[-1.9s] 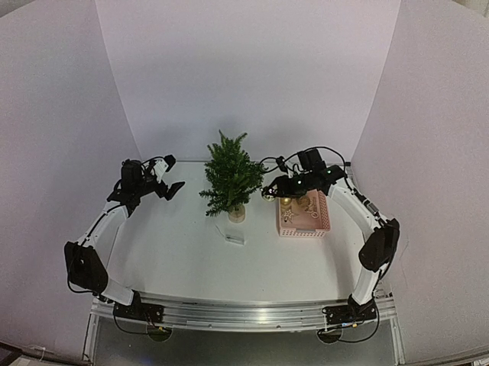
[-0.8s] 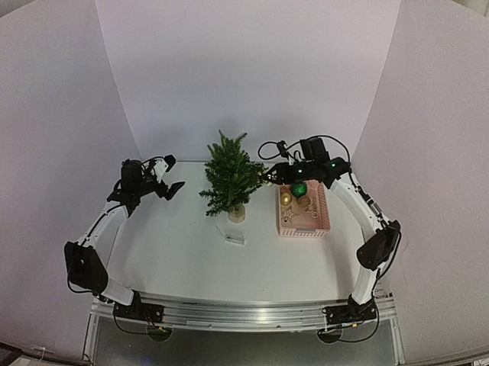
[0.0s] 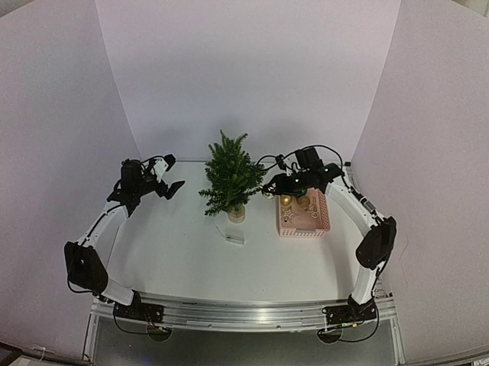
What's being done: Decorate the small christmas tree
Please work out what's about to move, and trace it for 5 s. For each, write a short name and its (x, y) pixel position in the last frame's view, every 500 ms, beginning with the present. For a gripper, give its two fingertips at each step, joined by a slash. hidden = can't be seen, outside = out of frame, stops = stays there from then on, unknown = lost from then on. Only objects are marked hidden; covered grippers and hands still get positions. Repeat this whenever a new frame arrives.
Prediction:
shiny mirrored gold bauble: (269, 191) (267, 193) (266, 194) (265, 196) (264, 196) (264, 196) (262, 201) (260, 202) (257, 206) stops
right gripper: (262, 191)/(264, 186) (261, 192)/(264, 187) (261, 193)/(263, 188) (259, 194)/(261, 190) (259, 195)/(261, 190) (258, 196)/(261, 190) (258, 196)/(260, 189) (258, 195)/(259, 189) (259, 193)/(260, 188) (266, 189)/(267, 185) (285, 177)/(287, 173)

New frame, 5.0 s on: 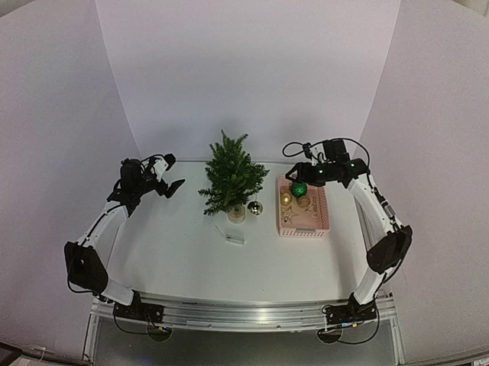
glittery gold bauble: (303, 201) (303, 201) (303, 201) (303, 201) (304, 202) (305, 200) (303, 173) (286, 168) (280, 167) stops
right gripper: (285, 177)/(287, 173) (294, 189)/(299, 183) (296, 198)/(305, 193) (297, 203)/(307, 198) (298, 204)/(307, 199) (300, 203)/(307, 197) (300, 177)/(304, 170) (282, 172)/(286, 165) (276, 172)/(280, 164) stops

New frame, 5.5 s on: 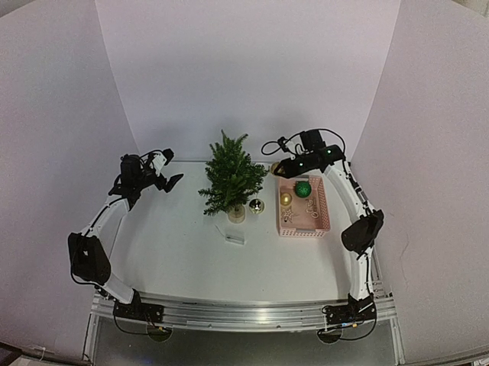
glittery gold bauble: (277, 169) (277, 175) (275, 175) (274, 178) (269, 185) (268, 180) (267, 181) (270, 188) stops
right gripper: (274, 174)/(277, 166) (273, 180)/(277, 172) (272, 179)/(275, 171) (269, 180)/(274, 171) (268, 180)/(273, 170) (266, 177)/(271, 169) (266, 168)/(269, 163) (291, 167)/(296, 160) (290, 180)/(297, 174) (283, 192)/(293, 189) (281, 198)/(292, 197)

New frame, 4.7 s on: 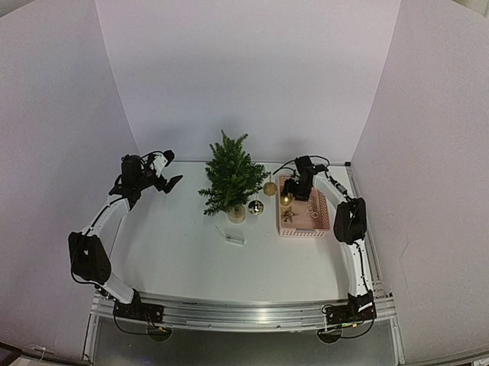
smooth matte gold bauble: (286, 199) (287, 201) (287, 201) (293, 178) (278, 157) (223, 173) (193, 196) (186, 207) (184, 211) stops
left gripper: (183, 175)/(171, 160) (183, 175)/(171, 160) (183, 175)/(171, 160) (182, 175)/(169, 160) (178, 178)/(162, 162) (180, 199)/(166, 173) (184, 216)/(175, 184) (184, 222)/(180, 193) (184, 223)/(183, 201) (185, 223)/(187, 204) (185, 223)/(187, 204)
right gripper: (281, 196)/(292, 194) (280, 199)/(293, 198) (280, 200)/(292, 198) (285, 179)/(294, 175) (268, 159)/(274, 153) (213, 176)/(219, 168) (182, 200)/(189, 191) (175, 211)/(181, 202) (173, 214)/(179, 205) stops

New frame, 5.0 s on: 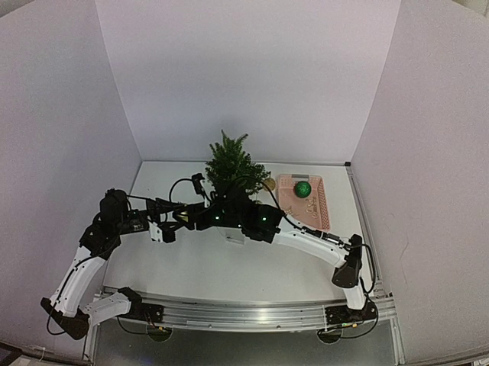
smooth matte gold bauble: (183, 213) (182, 208) (181, 185) (173, 171) (177, 177) (177, 176) (178, 176) (178, 176) (178, 184) (185, 213) (199, 237)
left gripper: (185, 223)/(187, 204) (185, 218)/(184, 200) (186, 191)/(178, 177) (175, 170)/(171, 165) (178, 178)/(173, 170) (177, 178)/(173, 168) (178, 177)/(174, 167) (179, 177)/(175, 168) (179, 185)/(175, 177) (179, 201)/(173, 190) (183, 220)/(178, 206)
right gripper: (173, 216)/(177, 208) (175, 221)/(179, 214) (195, 216)/(198, 212) (197, 208)/(200, 206) (192, 189)/(194, 186) (180, 200)/(183, 197) (181, 193)/(183, 189) (183, 191)/(184, 189) (188, 199)/(189, 197) (195, 210)/(196, 209) (199, 220)/(199, 219)

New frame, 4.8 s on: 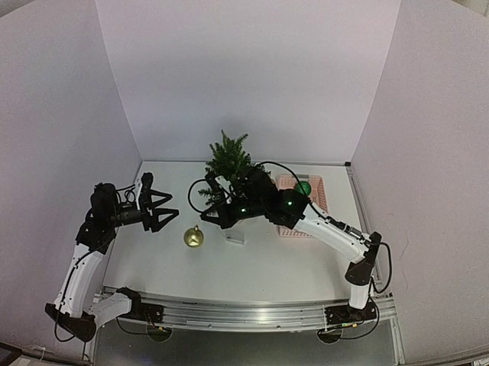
smooth matte gold bauble: (193, 237) (207, 238) (199, 240) (195, 240) (194, 236) (195, 221) (198, 220) (196, 218) (193, 217) (191, 218) (189, 219)
left gripper: (179, 212)/(172, 197) (188, 232)/(187, 219) (194, 229)/(193, 218) (195, 224)/(195, 217) (196, 222)/(195, 218) (196, 232)/(193, 210) (199, 230)/(196, 205) (200, 228)/(196, 205) (200, 226)/(195, 206) (199, 226)/(193, 209) (197, 228)/(192, 211)
right gripper: (200, 217)/(201, 216) (196, 225)/(197, 223) (194, 221)/(195, 219) (193, 219)/(194, 217) (193, 218)/(194, 217) (195, 214)/(196, 212) (193, 209)/(193, 208) (188, 206)/(189, 204) (187, 205)/(187, 202) (188, 209)/(190, 205) (190, 215)/(193, 211)

